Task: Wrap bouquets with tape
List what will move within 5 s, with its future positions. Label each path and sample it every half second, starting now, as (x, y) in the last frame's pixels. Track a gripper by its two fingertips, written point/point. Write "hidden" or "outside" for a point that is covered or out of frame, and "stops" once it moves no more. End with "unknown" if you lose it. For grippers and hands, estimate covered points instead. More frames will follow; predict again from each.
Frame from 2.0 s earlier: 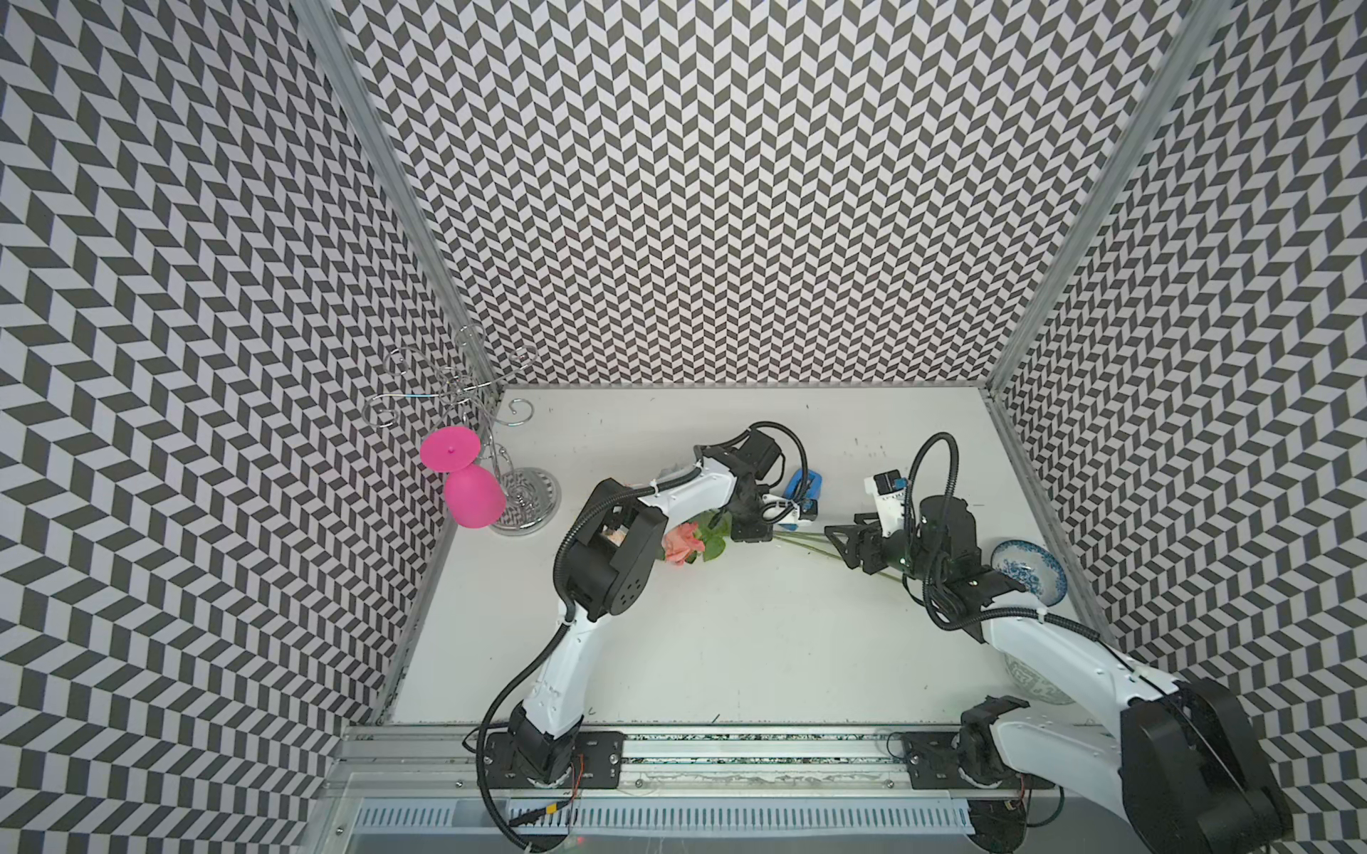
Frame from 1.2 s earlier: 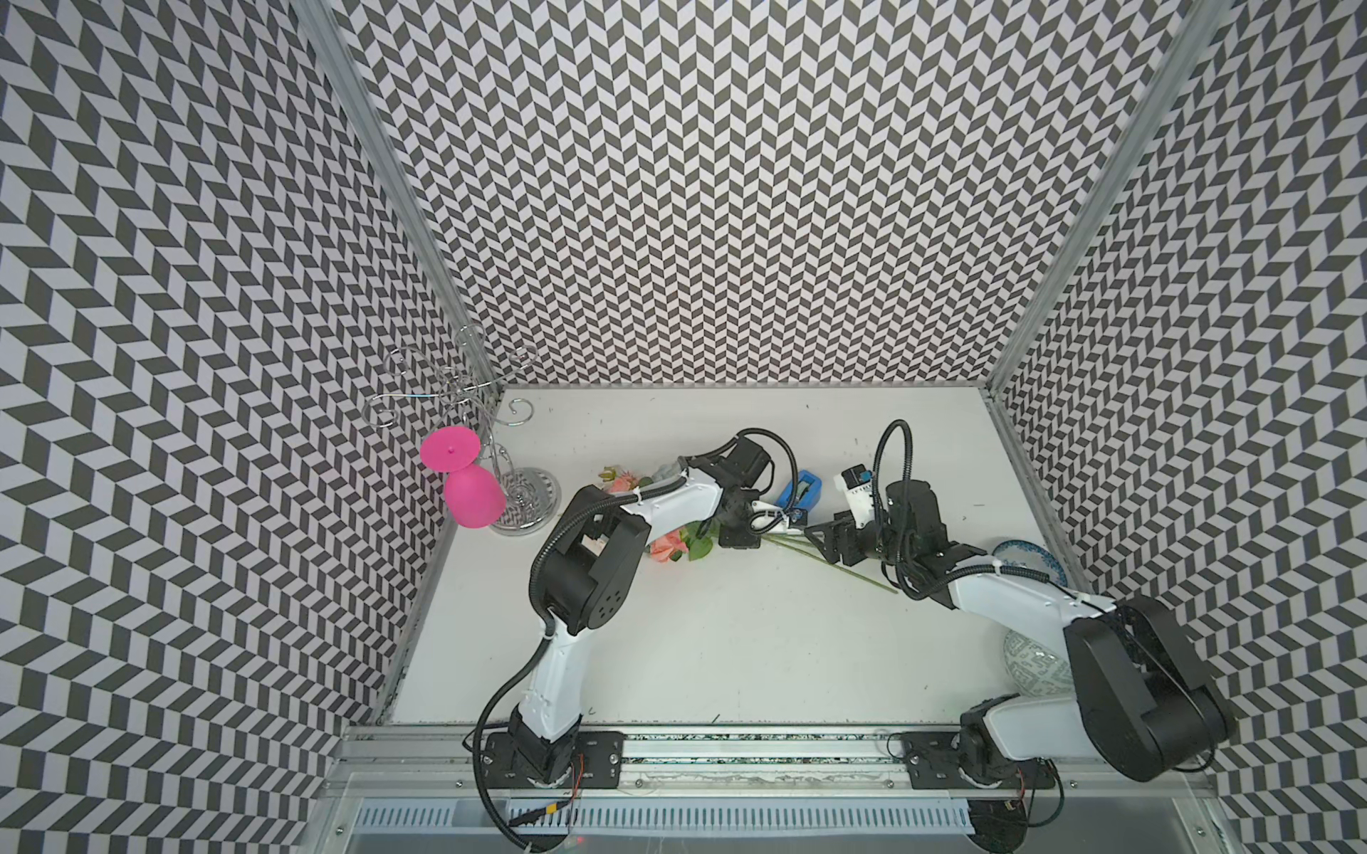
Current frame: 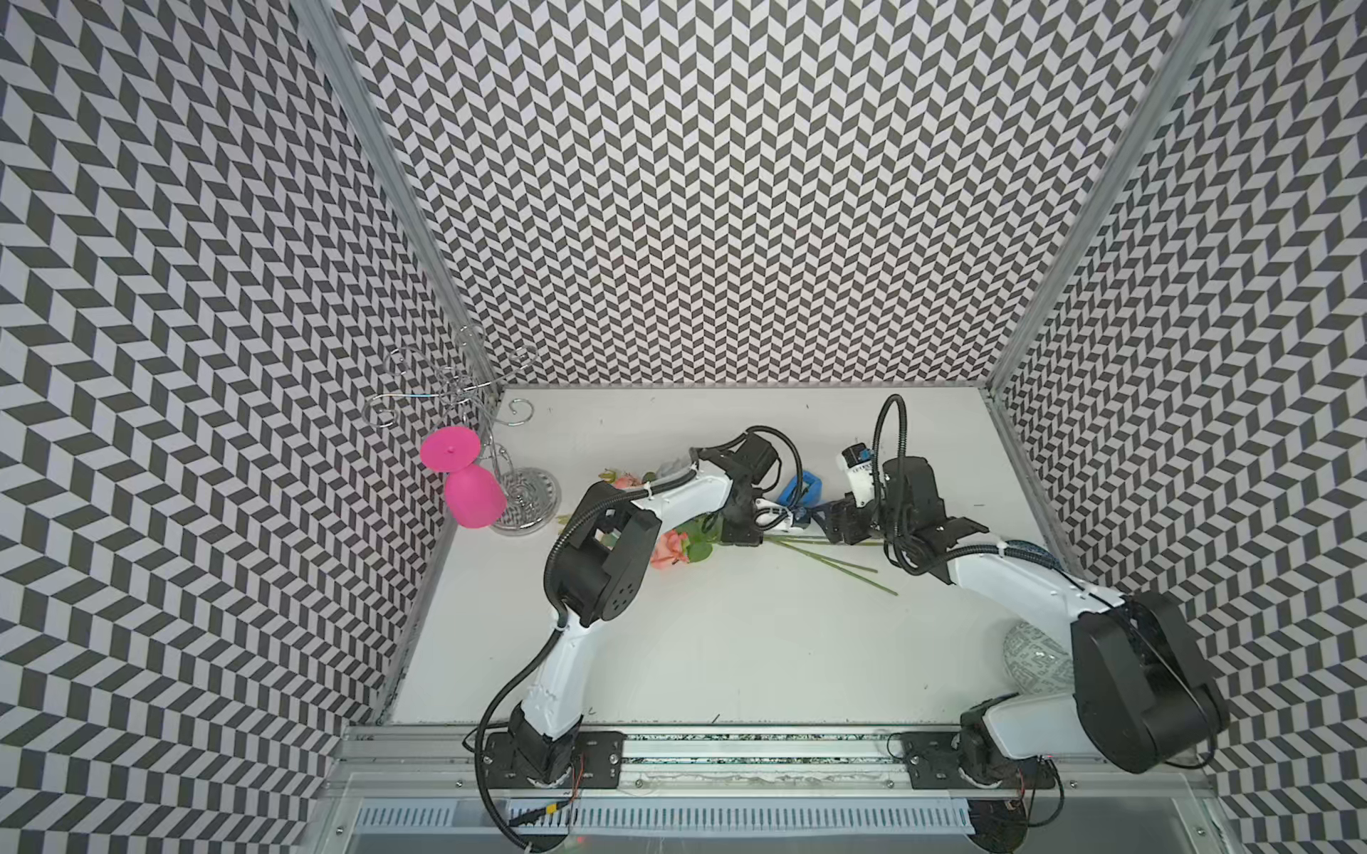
robot's left gripper: (755, 528)/(754, 547) (745, 526)/(745, 542) (753, 538)/(753, 540) (745, 532)/(745, 533) (747, 551)/(747, 553) (749, 544)/(749, 546) (753, 534)/(753, 536) (760, 525)/(758, 541) (758, 506)/(758, 557) (716, 447)/(753, 487) (723, 540)/(758, 529)
robot's right gripper: (810, 512)/(843, 498) (804, 513)/(834, 499) (807, 521)/(835, 508) (800, 536)/(830, 514) (794, 539)/(819, 511) (797, 565)/(819, 535) (797, 549)/(800, 544) stops

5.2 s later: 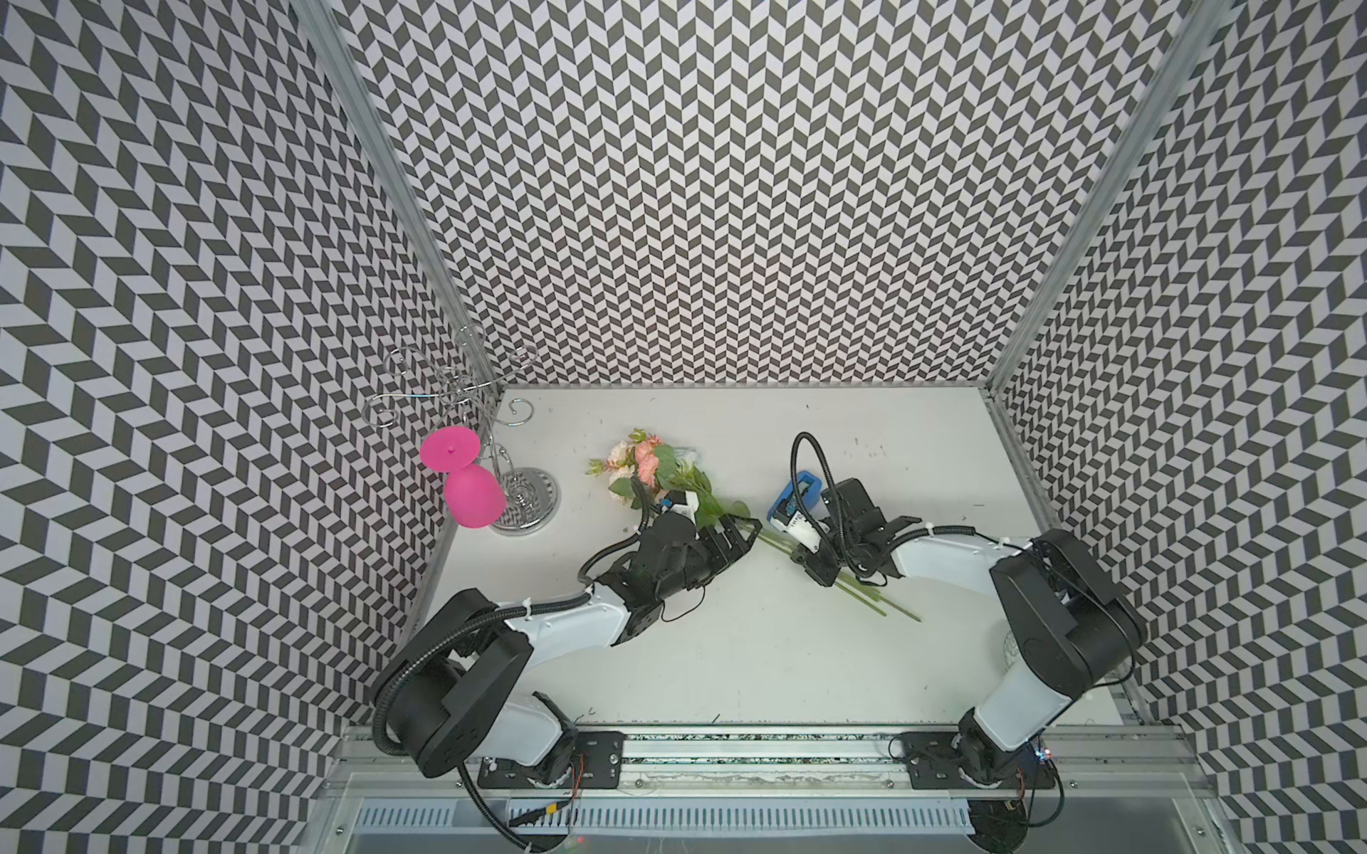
robot's left gripper: (729, 549)/(759, 524) (725, 548)/(751, 515) (730, 542)/(752, 507) (740, 532)/(757, 499) (745, 526)/(759, 497) (748, 526)/(756, 512) (752, 521)/(755, 516) stops
robot's right gripper: (793, 558)/(794, 555) (792, 559)/(793, 556) (791, 559)/(793, 556) (791, 560)/(793, 557) (791, 560)/(793, 557) (791, 559)/(793, 557) (791, 560)/(793, 557) (790, 568)/(800, 553) (780, 552)/(799, 536) (788, 549)/(808, 531) (776, 540)/(794, 527)

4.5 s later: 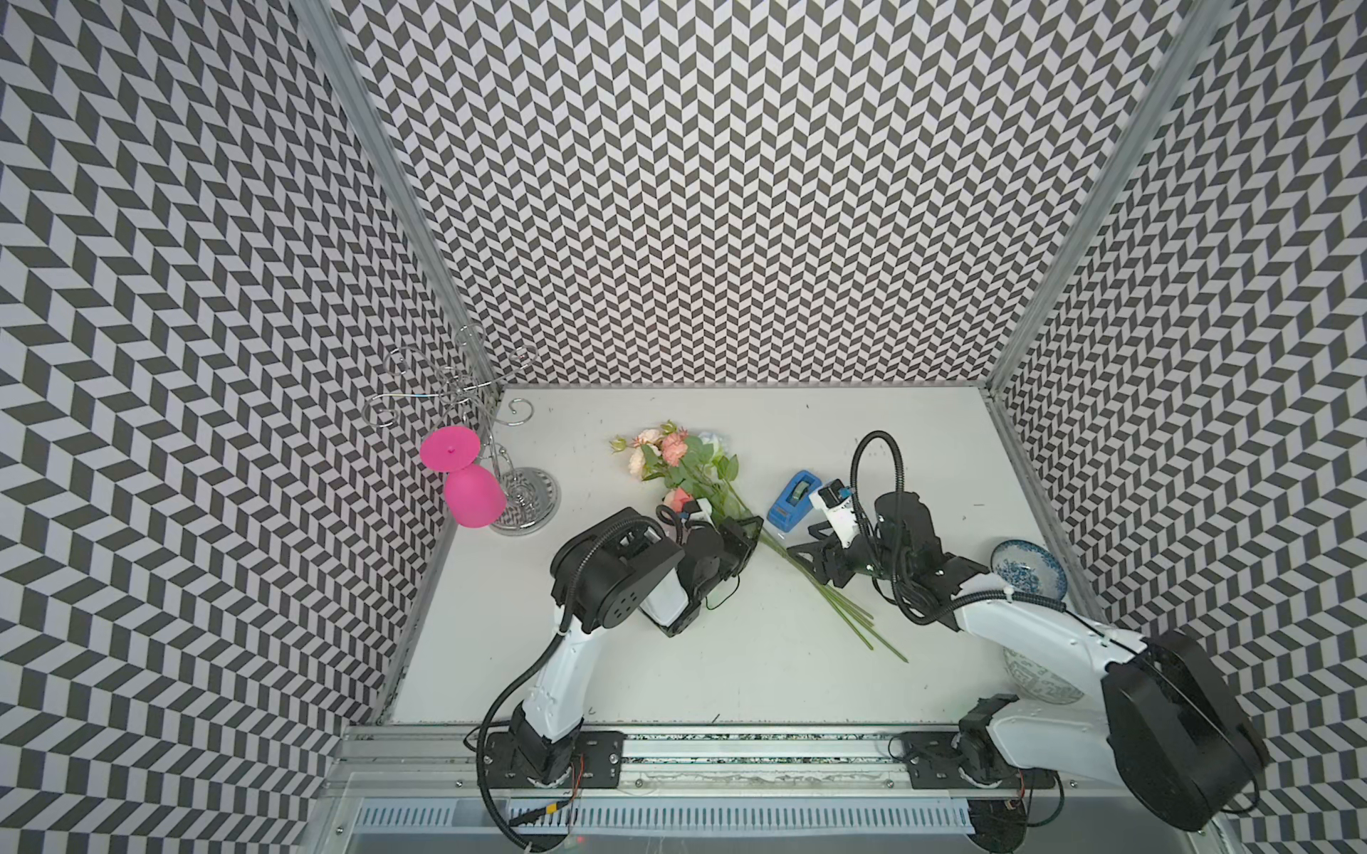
flower bouquet: (726, 502) (726, 502) (728, 502) (730, 503) (736, 502) (737, 498) (735, 499) (735, 498) (743, 497) (748, 489) (769, 463)
robot's left gripper: (760, 522)/(761, 521) (762, 521)/(762, 520) (763, 523)/(764, 521) (764, 523)/(764, 521) (762, 528)/(766, 519) (770, 525)/(777, 514) (769, 512)/(770, 510) (771, 504)/(772, 503) (783, 507)/(784, 505) (792, 506)/(795, 497) (797, 494)/(812, 482)
robot's right gripper: (788, 552)/(808, 533) (776, 540)/(795, 526) (774, 553)/(787, 544) (776, 552)/(780, 549) (776, 550)/(779, 548) (770, 554)/(773, 551) (765, 554)/(784, 536) (784, 546)/(803, 537) (779, 548)/(789, 545) stops

